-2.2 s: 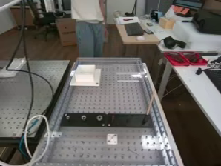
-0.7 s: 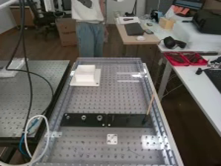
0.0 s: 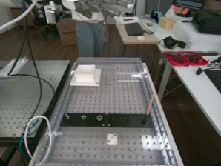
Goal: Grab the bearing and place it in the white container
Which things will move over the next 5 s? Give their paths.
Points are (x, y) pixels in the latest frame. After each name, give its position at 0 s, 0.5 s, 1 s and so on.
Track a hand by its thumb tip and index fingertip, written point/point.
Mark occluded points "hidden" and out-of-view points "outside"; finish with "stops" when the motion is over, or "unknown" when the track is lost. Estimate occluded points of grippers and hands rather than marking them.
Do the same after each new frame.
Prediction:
five-fingered robot hand: (89, 16)/(129, 3) (95, 32)/(127, 17) (97, 43)/(126, 38) (96, 56)/(125, 53) (94, 67)/(119, 64) (91, 79)/(109, 76) (89, 90)/(100, 87) (93, 95)/(103, 92) (96, 101)/(106, 98) (98, 107)/(108, 104) (98, 113)/(107, 110)
human hand, black glove on the left: outside outside outside outside (92, 3)/(98, 2) (93, 9)/(99, 8) (94, 15)/(99, 13) (95, 19)/(101, 17) (97, 23)/(103, 21) (98, 27)/(104, 25) (98, 31)/(104, 29)
human hand, bare on the right: (107, 35)/(105, 40) outside outside (105, 32)/(104, 36) (102, 33)/(101, 37) (99, 34)/(98, 39) (96, 36)/(95, 40) outside outside outside outside

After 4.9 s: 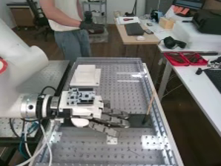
five-fingered robot hand: (98, 112)/(108, 109) (97, 115)/(106, 112) (98, 115)/(106, 112) (98, 116)/(106, 113) (98, 117)/(105, 115) (97, 118)/(104, 117) (97, 118)/(103, 117) (98, 118)/(103, 117) (98, 116)/(104, 115) (98, 113)/(104, 112) (97, 108)/(103, 106)
human hand, black glove on the left: (98, 30)/(104, 29) (98, 31)/(104, 30) (98, 31)/(104, 30) (98, 31)/(103, 31) (99, 32)/(103, 31) (99, 32)/(103, 31) (99, 32)/(103, 31) (99, 31)/(103, 31) (99, 30)/(102, 29) (98, 27)/(102, 26) (96, 23)/(100, 22)

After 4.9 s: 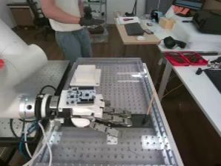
five-fingered robot hand: (99, 110)/(105, 109) (90, 97)/(96, 96) (82, 75)/(88, 74) (81, 63)/(87, 62) (79, 59)/(85, 57) (79, 61)/(84, 60) (80, 66)/(86, 64) (81, 68)/(90, 67) (83, 68)/(95, 65) (86, 55)/(103, 51) (91, 44)/(115, 39)
human hand, black glove on the left: (97, 25)/(101, 24) (92, 17)/(96, 16) (87, 9)/(91, 8) (85, 5)/(89, 4) (85, 7)/(89, 6) (85, 9)/(88, 8) (85, 12)/(89, 12) (85, 14)/(90, 14) (86, 15)/(92, 14) outside outside
human hand, bare on the right: outside (91, 35)/(90, 39) (93, 32)/(92, 36) (94, 32)/(93, 36) (93, 32)/(91, 36) (92, 32)/(91, 36) (92, 32)/(91, 36) (93, 32)/(92, 36) (95, 31)/(94, 35) (102, 30)/(104, 34) outside

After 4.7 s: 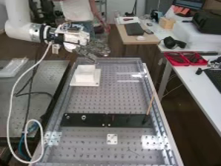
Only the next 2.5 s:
five-fingered robot hand: (87, 49)/(106, 46) (94, 41)/(121, 35) (101, 33)/(135, 24) (108, 25)/(149, 13) (105, 25)/(147, 12) (102, 26)/(145, 12)
human hand, bare on the right: (105, 30)/(108, 33) outside outside outside outside (109, 34)/(107, 38)

